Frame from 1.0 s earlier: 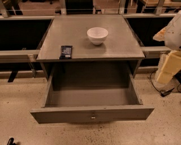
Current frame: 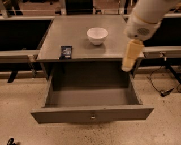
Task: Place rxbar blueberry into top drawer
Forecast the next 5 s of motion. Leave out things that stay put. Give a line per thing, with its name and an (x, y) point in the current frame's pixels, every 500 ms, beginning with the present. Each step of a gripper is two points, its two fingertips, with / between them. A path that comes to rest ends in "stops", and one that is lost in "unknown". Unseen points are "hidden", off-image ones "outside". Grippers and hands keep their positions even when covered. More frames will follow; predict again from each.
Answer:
gripper: (126, 70)/(125, 32) (111, 69)/(110, 32) (96, 68)/(95, 33) (87, 64)/(87, 31) (74, 58)/(74, 27) (71, 58)/(71, 29) (67, 59)/(67, 30) (64, 59)/(65, 34) (65, 59)/(64, 41) (65, 59)/(64, 47) (65, 59)/(64, 49)

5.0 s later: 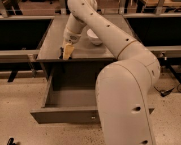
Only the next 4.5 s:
dark blue snack bar: (66, 53) (66, 51) (68, 53) (72, 57) (76, 61) (80, 72) (84, 83) (86, 90) stops
gripper: (65, 59)/(64, 49) (65, 57)/(63, 47) (67, 59)/(65, 50) (71, 63)/(69, 56) (75, 67)/(74, 63) (76, 71)/(75, 68) (77, 76)/(76, 73) (77, 79)/(76, 76) (77, 79)/(76, 76) (80, 84)/(76, 72)

